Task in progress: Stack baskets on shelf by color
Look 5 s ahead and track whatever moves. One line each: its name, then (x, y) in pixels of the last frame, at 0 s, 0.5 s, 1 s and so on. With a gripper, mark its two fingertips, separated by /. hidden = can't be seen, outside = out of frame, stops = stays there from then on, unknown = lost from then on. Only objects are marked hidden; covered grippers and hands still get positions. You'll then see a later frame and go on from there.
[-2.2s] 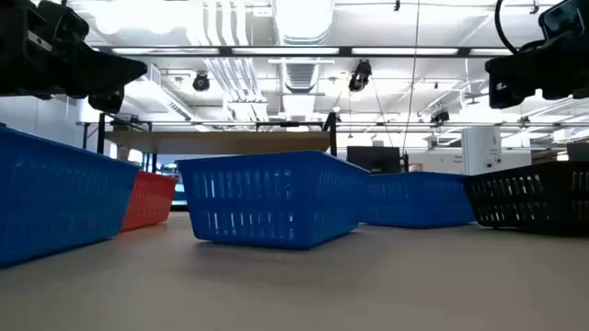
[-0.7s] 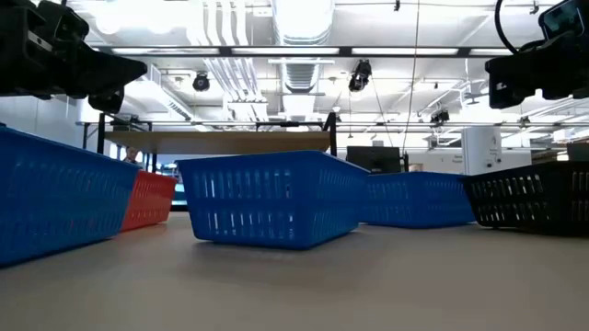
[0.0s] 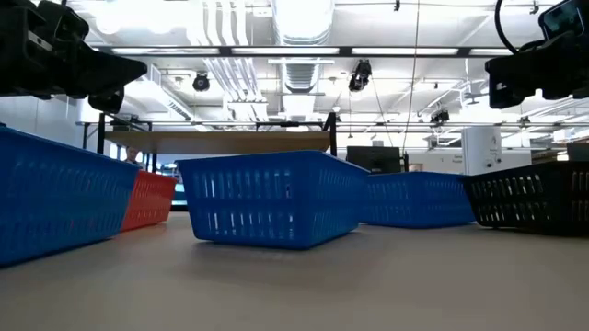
red plastic basket: (127, 199) (127, 199) (127, 199) (127, 199) (125, 199) (116, 199) stops
robot's left gripper: (147, 81)/(147, 81) (146, 41)/(146, 41) (171, 73)/(171, 73) (127, 108)/(125, 107) (77, 168)/(51, 164) (134, 160)/(110, 155) (127, 136)/(105, 130) (165, 145)/(154, 142) (165, 165)/(157, 166) (181, 145)/(174, 141) (148, 184)/(138, 190)

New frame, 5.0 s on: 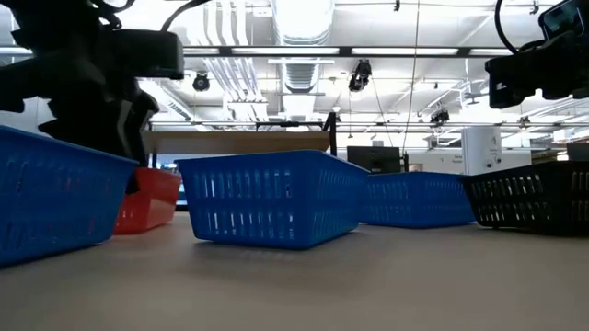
red plastic basket: (112, 200) (112, 199) (139, 145) (192, 48) (174, 89) (153, 106) (152, 113) (155, 118) stops
robot's left gripper: (148, 184)/(138, 190) (117, 191)/(107, 198) (125, 145)/(125, 145) (213, 27)/(213, 27) (180, 83)/(180, 83) (155, 96)/(155, 96) (148, 105)/(146, 105) (142, 94)/(140, 96) (153, 64)/(151, 61) (171, 40)/(165, 37) (194, 90)/(194, 91)

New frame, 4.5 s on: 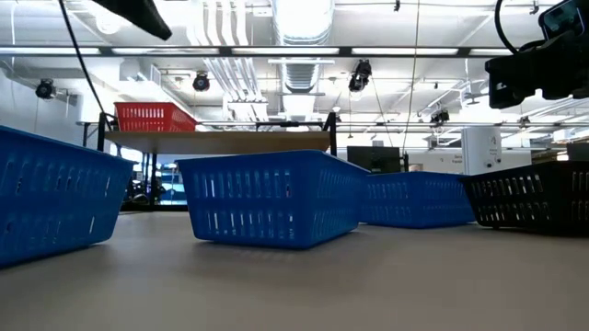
blue plastic basket: (273, 198) (273, 198) (273, 198) (273, 198) (273, 198) (273, 198) (273, 198) (275, 197) (277, 170) (251, 82) (231, 85)
robot's left gripper: (171, 40)/(165, 37) (194, 90)/(194, 91) (174, 35)/(171, 26) (175, 58)/(171, 52) (179, 75)/(175, 70) (183, 65)/(179, 59) (175, 14)/(168, 3) (150, 64)/(145, 55) (76, 13)/outside (28, 20)/(2, 3) (55, 32)/(38, 20)
robot's right gripper: (489, 77)/(489, 77) (489, 77)/(489, 77) (486, 49)/(486, 49) (492, 7)/(492, 7) (439, 66)/(439, 67) (423, 92)/(421, 101) (329, 102)/(331, 113) (231, 171)/(249, 168) (296, 172)/(296, 172) (244, 33)/(244, 33) (227, 80)/(227, 80)

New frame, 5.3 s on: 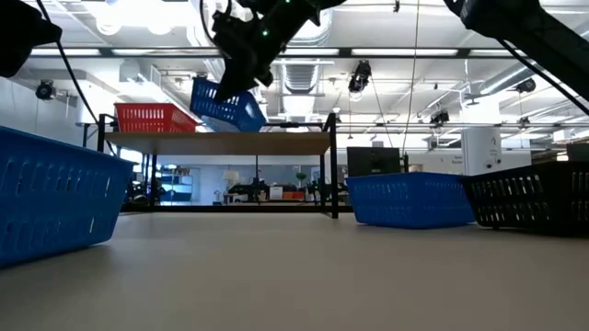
blue plastic basket: (227, 104) (228, 109) (229, 114) stops
robot's left gripper: (55, 30)/(38, 18) (54, 29)/(37, 16) (54, 28)/(37, 15) (54, 26)/(37, 13) (53, 25)/(35, 11) (52, 25)/(35, 11) (30, 4)/outside outside outside outside outside
robot's right gripper: (226, 96)/(226, 96) (222, 99)/(224, 100) (226, 104)/(231, 104) (227, 103)/(228, 103) (229, 104)/(231, 103) (229, 99)/(230, 98) (222, 86)/(222, 87) (306, 84)/(305, 85) (405, 88)/(404, 89) (425, 75)/(424, 76) (429, 95)/(428, 96)

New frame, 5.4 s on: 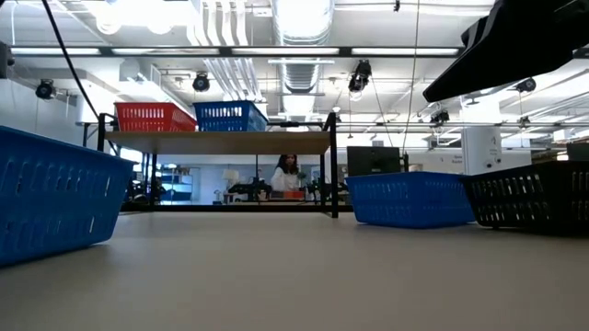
black plastic basket: hidden (44, 160) (200, 126) (262, 167) (299, 68) (302, 73) (295, 114) stops
robot's left gripper: outside outside (216, 80)/(216, 80) (269, 172)/(269, 172) (305, 26)/(305, 26) (294, 82)/(294, 82) (298, 107)/(298, 107) (299, 90)/(302, 91) (265, 18)/(264, 13) (198, 2)/outside (190, 25)/(175, 11)
robot's right gripper: (431, 95)/(429, 95) (454, 56)/(452, 58) (452, 60)/(450, 62) (429, 116)/(427, 116) (440, 114)/(437, 114) (439, 113)/(437, 114) (439, 113)/(436, 114) (446, 112)/(443, 113) (527, 116)/(522, 116) outside outside

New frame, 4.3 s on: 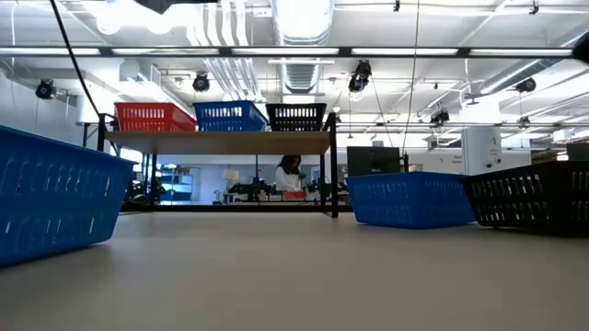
red plastic basket: hidden hidden hidden hidden hidden (213, 125) (167, 172) (140, 200) (140, 200) (140, 200) (138, 196)
robot's left gripper: outside (192, 17)/(178, 1) (188, 21)/(172, 7) outside outside outside outside outside (164, 32)/(156, 14) (139, 168)/(134, 164) (158, 187)/(157, 189)
robot's right gripper: outside outside outside outside outside (217, 106)/(217, 106) (131, 147)/(136, 147) (209, 142)/(214, 141) (374, 69)/(374, 70) (394, 104)/(394, 105) (394, 109)/(394, 109)

